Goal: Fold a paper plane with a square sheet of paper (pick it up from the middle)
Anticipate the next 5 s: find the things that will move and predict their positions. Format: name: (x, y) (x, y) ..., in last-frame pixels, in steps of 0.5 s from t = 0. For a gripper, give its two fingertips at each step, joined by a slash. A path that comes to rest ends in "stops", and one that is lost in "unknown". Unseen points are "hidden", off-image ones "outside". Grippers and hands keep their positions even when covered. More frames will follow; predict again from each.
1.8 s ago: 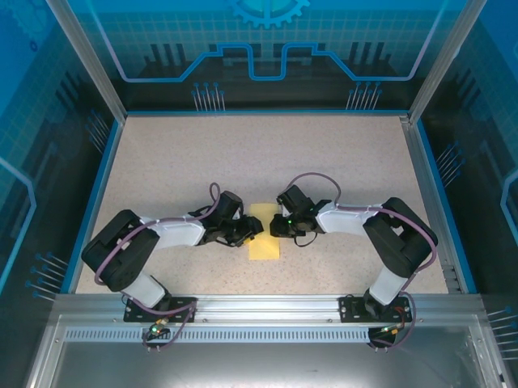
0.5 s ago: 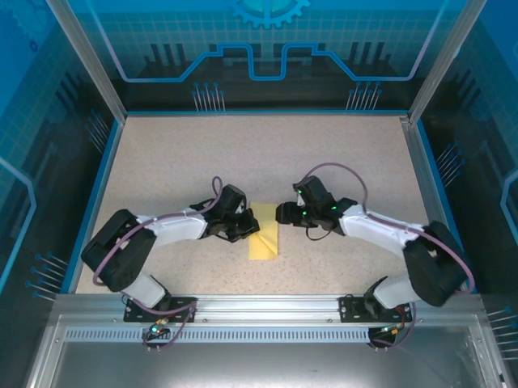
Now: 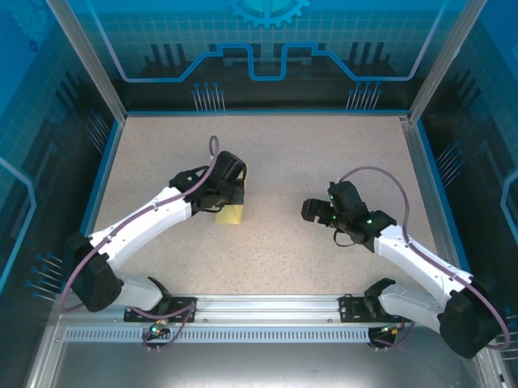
yellow folded paper: (232, 195) (227, 200) (240, 200) (249, 207) (257, 212) (257, 213) (261, 221) (264, 221) (267, 221) stops
robot's left gripper: (234, 192)/(235, 192) (237, 201)/(238, 201) (254, 214)/(259, 216) (266, 212)/(281, 216) (228, 207)/(243, 202) (203, 218)/(218, 208) (201, 221)/(216, 210) (231, 220)/(241, 215) (261, 212)/(265, 211) (257, 220)/(262, 218) (257, 220)/(262, 218)
robot's right gripper: (307, 208)/(333, 213) (319, 213)/(345, 220) (323, 216)/(349, 224) (323, 216)/(348, 225) (279, 222)/(300, 225) (230, 211)/(247, 211) (239, 231)/(254, 224) (263, 225)/(282, 223) (281, 230)/(299, 236) (275, 236)/(291, 242) (275, 239)/(290, 246)

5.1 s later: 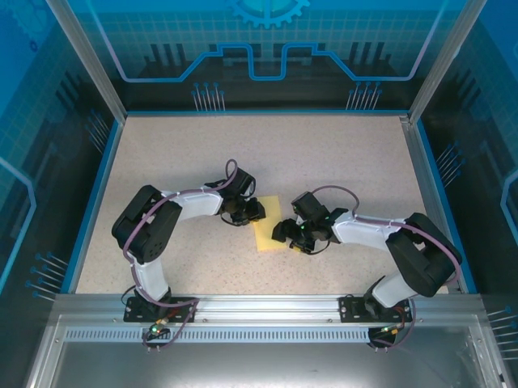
robot's left gripper: (257, 220)/(262, 218) (257, 220)/(262, 218) (257, 220)/(262, 218) (258, 219)/(264, 217) (256, 205)/(260, 203) (255, 210)/(259, 209) (255, 211)/(259, 209) (255, 211)/(259, 209) (255, 211)/(259, 209) (255, 211)/(259, 209) (250, 201)/(255, 199)
robot's right gripper: (275, 239)/(290, 246) (273, 239)/(285, 245) (278, 238)/(284, 241) (273, 233)/(274, 233) (266, 230)/(268, 231) (261, 226)/(262, 226) stops

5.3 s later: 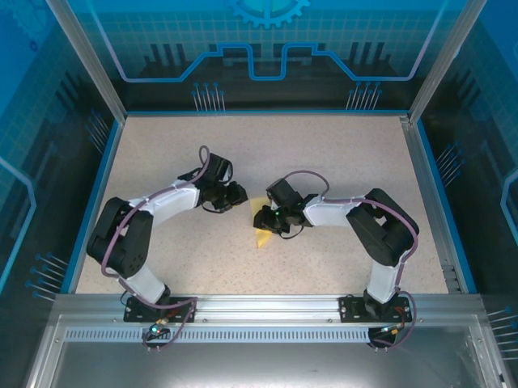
robot's left gripper: (239, 202)/(245, 199) (233, 212)/(239, 209) (238, 214)/(243, 211) (253, 223)/(253, 222) (254, 225)/(255, 225) (253, 227)/(254, 227) (254, 227)/(254, 226) (254, 226)/(254, 226) (255, 223)/(255, 223) stops
robot's right gripper: (256, 226)/(263, 228) (253, 225)/(262, 228) (258, 227)/(260, 228) (260, 228)/(260, 228) (260, 228)/(260, 228) (262, 229)/(262, 229) (259, 235)/(259, 235) (258, 242)/(258, 242) stops

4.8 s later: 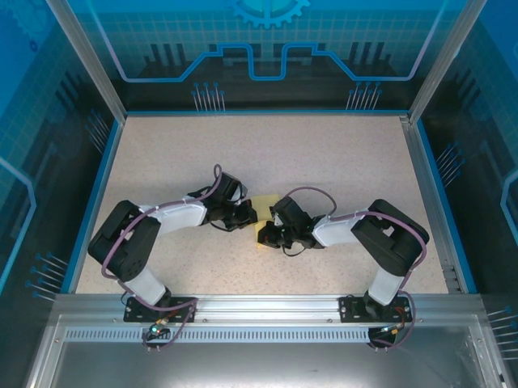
robot's right gripper: (258, 240)/(258, 240) (258, 241)/(258, 241) (258, 241)/(258, 241) (258, 241)/(258, 241) (258, 241)/(258, 241) (258, 245)/(258, 245) (258, 245)/(258, 245) (264, 232)/(264, 232) (267, 233)/(267, 233) (272, 224)/(272, 224) (278, 223)/(278, 223)

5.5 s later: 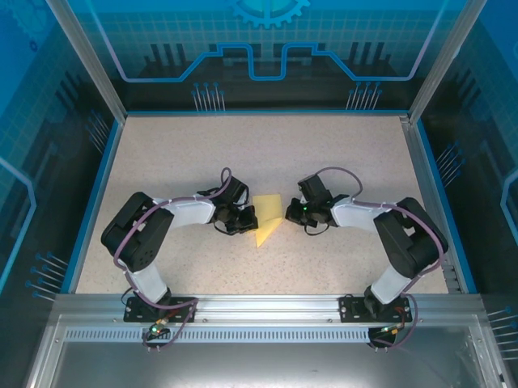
robot's left gripper: (255, 228)/(255, 228) (254, 228)/(255, 228) (255, 226)/(256, 225) (259, 239)/(261, 238) (258, 240)/(259, 240) (258, 240)/(259, 240) (258, 240)/(259, 240) (257, 241)/(257, 241) (257, 241)/(257, 241) (257, 241)/(257, 241) (252, 247)/(253, 247)
robot's right gripper: (288, 216)/(288, 216) (271, 222)/(271, 222) (270, 230)/(270, 230) (270, 230)/(270, 230) (269, 229)/(269, 229) (263, 231)/(263, 231) (265, 231)/(265, 231) (281, 216)/(281, 216) (271, 219)/(271, 219) (268, 229)/(268, 229) (267, 228)/(267, 228)

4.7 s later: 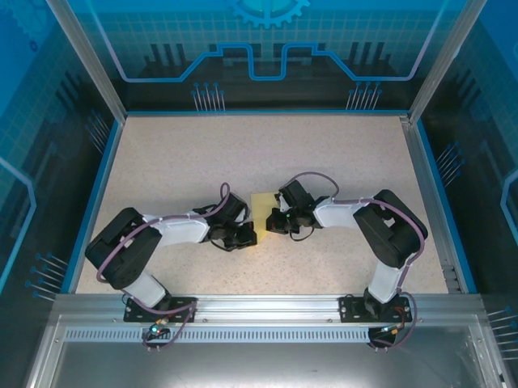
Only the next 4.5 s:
robot's left gripper: (254, 244)/(255, 244) (254, 240)/(254, 240) (255, 241)/(256, 241) (255, 242)/(255, 242) (253, 234)/(257, 233) (256, 224)/(260, 223) (252, 225)/(253, 224) (251, 226)/(252, 226) (251, 226)/(252, 226) (244, 227)/(252, 225)
robot's right gripper: (268, 228)/(268, 228) (267, 228)/(267, 228) (266, 229)/(266, 229) (276, 221)/(276, 221) (281, 209)/(289, 212) (277, 216)/(288, 221) (273, 217)/(283, 222) (270, 216)/(279, 221) (267, 217)/(272, 221) (272, 219)/(272, 219)

